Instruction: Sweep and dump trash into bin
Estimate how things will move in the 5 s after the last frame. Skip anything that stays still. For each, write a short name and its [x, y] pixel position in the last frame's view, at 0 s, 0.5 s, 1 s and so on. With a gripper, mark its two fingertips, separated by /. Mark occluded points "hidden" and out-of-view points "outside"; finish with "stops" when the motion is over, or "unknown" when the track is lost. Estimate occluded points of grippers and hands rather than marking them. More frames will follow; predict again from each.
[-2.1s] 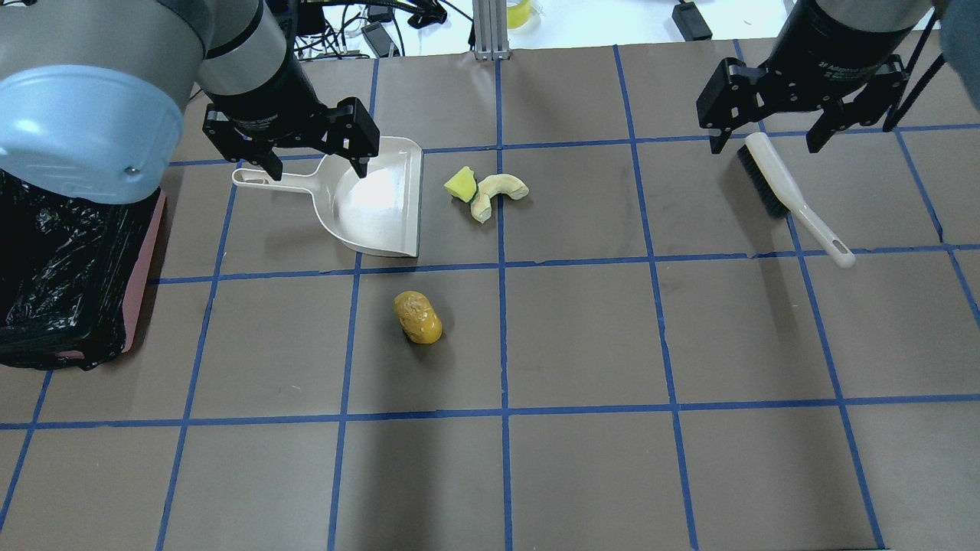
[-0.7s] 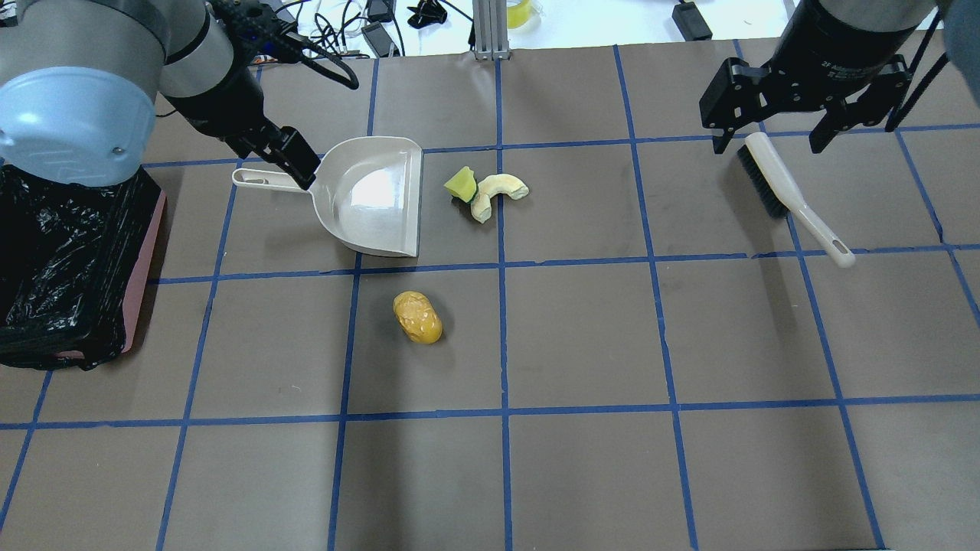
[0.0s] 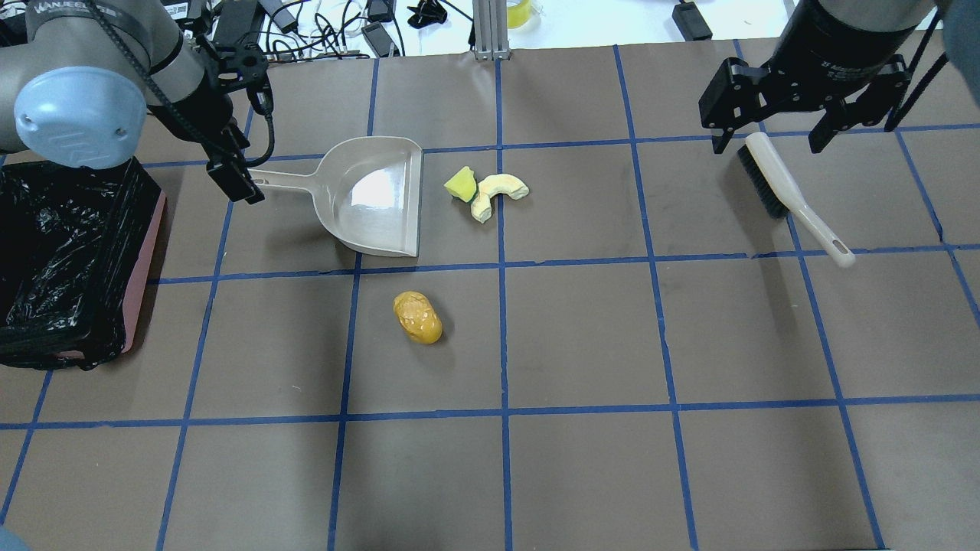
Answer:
white brush with black bristles: [787, 191] [787, 191] [787, 191] [787, 191] [788, 190] [789, 187] [786, 183] [729, 174] [609, 185] [508, 202] [408, 219]
yellow sponge wedge: [461, 184] [461, 184] [461, 184] [461, 184] [461, 184] [461, 184] [461, 184] [461, 184] [455, 183] [415, 180] [375, 178]
pale curved peel piece: [498, 194] [498, 194] [498, 194] [498, 194] [498, 194] [498, 194] [498, 194] [498, 194] [489, 195] [433, 202] [377, 209]
robot's left gripper: [244, 152]/[257, 200] [255, 152]/[247, 200] [261, 152]/[252, 197] [266, 161]/[259, 205] [265, 167]/[260, 208] [265, 180]/[262, 208] stops
robot's right gripper: [718, 147]/[807, 147] [724, 146]/[809, 148] [773, 169]/[842, 157] [803, 207]/[858, 189] [811, 255]/[857, 237] [822, 257]/[841, 249] [826, 247]/[841, 242] [749, 236]/[766, 232] [609, 244]/[625, 241] [498, 266]/[514, 265] [393, 285]/[408, 287]

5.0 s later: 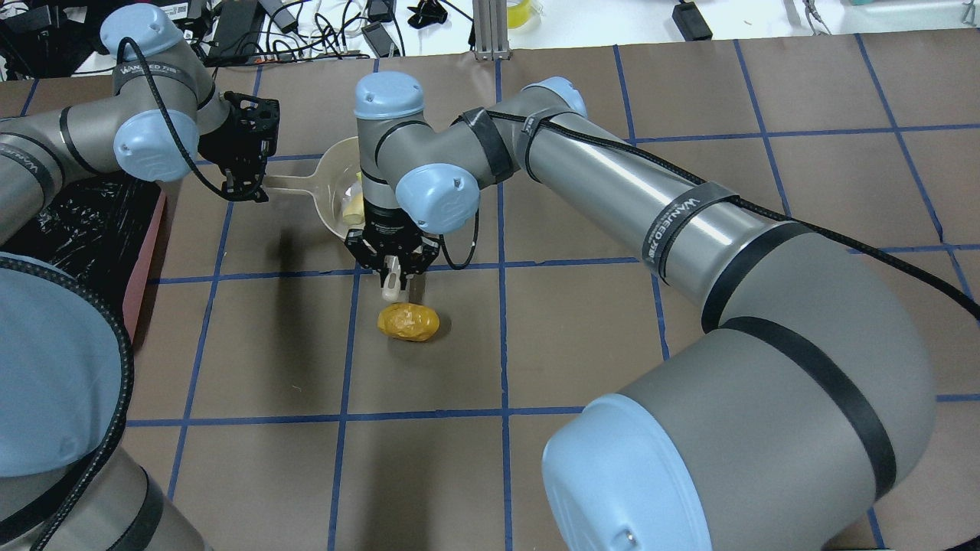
beige dustpan: [358, 193] [355, 194] [331, 202] [316, 253] [314, 293] [314, 307] [313, 306] [313, 305] [310, 298] [304, 284] [285, 269]
white brush with black bristles: [400, 220] [386, 211] [433, 220] [472, 307] [463, 353] [437, 353] [414, 335] [391, 316] [394, 298] [434, 278] [554, 196]
yellow sponge wedge: [372, 178] hidden [343, 182] [328, 231] [325, 270] [321, 284] [313, 283] [304, 282] [298, 277] [295, 267] [276, 254]
pale curved peel piece: [372, 210] [354, 208] [334, 216] [316, 266] [312, 306] [312, 320] [310, 318] [309, 316] [308, 311] [307, 301] [291, 286]
orange-brown potato: [409, 321] [413, 321] [413, 321] [413, 321] [413, 321] hidden hidden hidden hidden [347, 255] [325, 236]
robot's left gripper: [264, 188]/[262, 203] [263, 187]/[262, 202] [234, 196]/[231, 211] [213, 240]/[208, 256] [210, 284]/[205, 302] [209, 297]/[204, 315] [209, 297]/[205, 314] [207, 295]/[203, 313] [205, 293]/[202, 311] [201, 291]/[198, 309] [183, 286]/[182, 304]
robot's right gripper: [388, 284]/[403, 286] [375, 274]/[392, 276] [437, 295]/[456, 295] [481, 378]/[500, 381] [461, 430]/[479, 436] [415, 411]/[432, 417] [349, 385]/[366, 387] [346, 376]/[364, 377] [383, 372]/[401, 372] [430, 344]/[447, 342] [544, 265]/[562, 266]

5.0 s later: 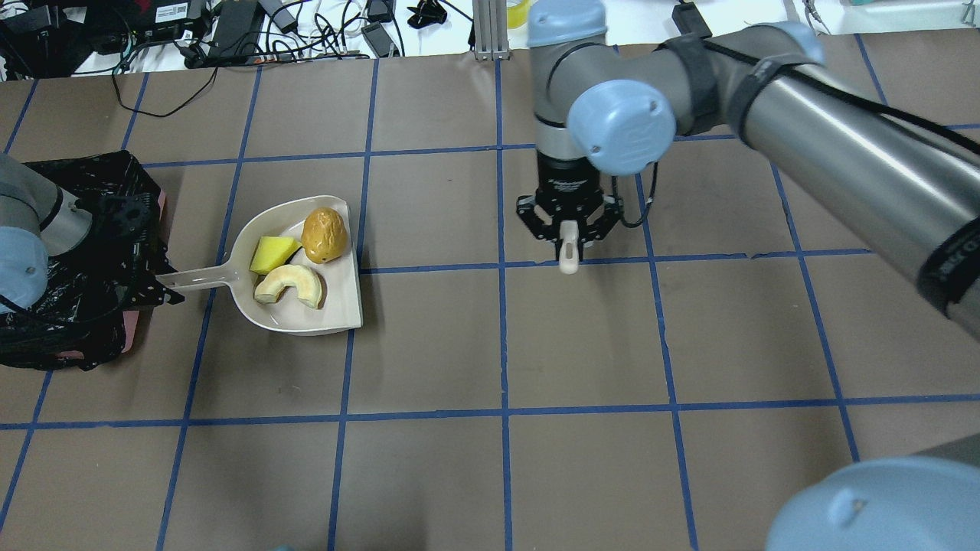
beige dustpan: [283, 268] [245, 248] [164, 235] [71, 232] [12, 237] [0, 247] [1, 235] [4, 220] [28, 206] [82, 188] [174, 174]
white brush with black bristles: [563, 190] [690, 167] [760, 166] [784, 177] [788, 185] stops
yellow sponge wedge: [274, 253] [230, 238] [150, 230] [96, 230] hidden hidden hidden [30, 258] [37, 268] stops
pale curved peel piece: [289, 285] [249, 267] [173, 258] [76, 254] [14, 251] hidden hidden hidden hidden hidden hidden
orange-brown potato: [323, 234] [273, 212] [187, 201] [85, 197] [21, 196] hidden hidden hidden hidden hidden hidden
robot's left gripper: [181, 286]/[180, 303] [142, 284]/[143, 301] [61, 285]/[62, 303] outside outside outside outside outside outside outside [69, 148]/[62, 167]
robot's right gripper: [556, 261]/[574, 261] [700, 235]/[718, 235] [787, 232]/[804, 231] [799, 240]/[816, 239] [807, 250]/[823, 248] [806, 248]/[825, 246] [796, 239]/[841, 234] [810, 207]/[869, 200] [865, 169]/[950, 158] [789, 161]/[880, 151] [730, 146]/[817, 139]

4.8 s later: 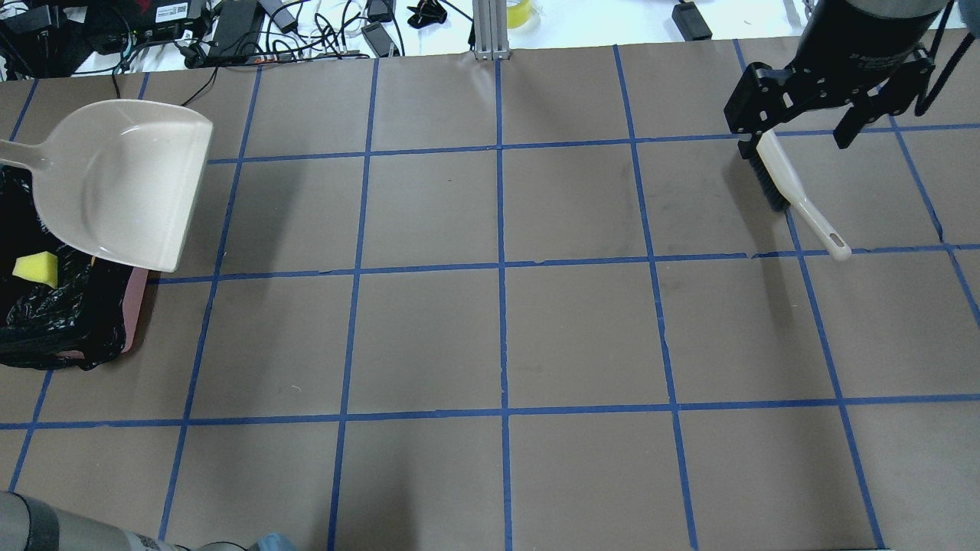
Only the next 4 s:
beige dustpan: [110, 179] [243, 170] [311, 175] [334, 188] [347, 198] stops
robot's left gripper: outside [138, 158]/[133, 175] [227, 170]/[224, 186] [248, 180]/[244, 195] [257, 190]/[253, 206] [267, 170]/[261, 203] [295, 147]/[305, 179] [286, 141]/[321, 167] [242, 160]/[301, 177]
robot's right gripper: [746, 152]/[834, 144] [727, 147]/[814, 140] stops

